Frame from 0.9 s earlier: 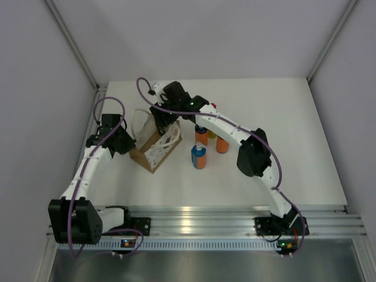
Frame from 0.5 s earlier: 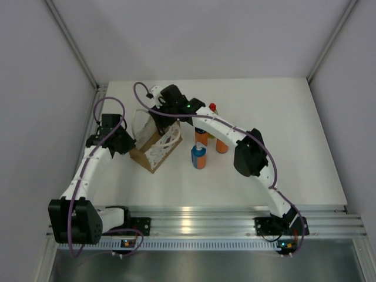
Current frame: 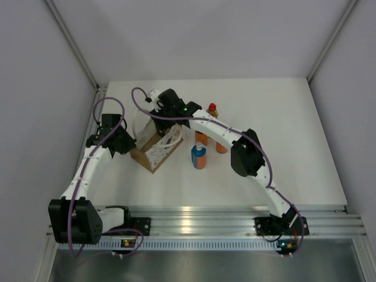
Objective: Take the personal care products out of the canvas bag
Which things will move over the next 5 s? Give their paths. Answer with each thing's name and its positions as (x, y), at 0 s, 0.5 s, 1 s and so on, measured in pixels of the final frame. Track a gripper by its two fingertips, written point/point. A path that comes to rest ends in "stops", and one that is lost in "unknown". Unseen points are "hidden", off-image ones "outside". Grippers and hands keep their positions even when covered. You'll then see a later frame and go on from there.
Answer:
clear bottle with dark cap: hidden hidden hidden (164, 114) (186, 92) (226, 90) (252, 109) (259, 128) (257, 132) stops
left gripper: (136, 143)/(134, 147) (137, 143)/(135, 148) (137, 144)/(135, 149) (133, 140)/(137, 148) (127, 131)/(141, 145) (117, 116)/(138, 135) (112, 111)/(134, 132) (109, 114)/(129, 137) (107, 116)/(127, 140) (106, 116)/(125, 141) (104, 111)/(122, 137)
right gripper: (157, 134)/(163, 138) (158, 133)/(164, 137) (157, 125)/(164, 129) (163, 103)/(170, 110) (189, 75)/(194, 87) (230, 76)/(238, 86) (253, 97)/(261, 107) (255, 119)/(264, 125) (251, 126)/(264, 128) (249, 124)/(264, 124) (262, 123)/(277, 125)

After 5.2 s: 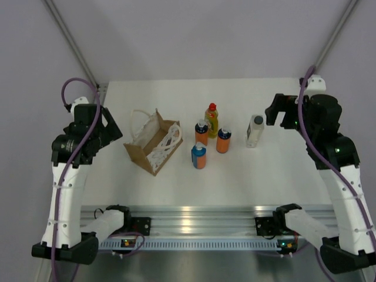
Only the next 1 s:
left gripper: (104, 109)/(122, 136) (100, 134)/(119, 160) (100, 145)/(119, 170)
right gripper: (269, 124)/(284, 127) (281, 157)/(295, 160) (291, 175)/(306, 178)

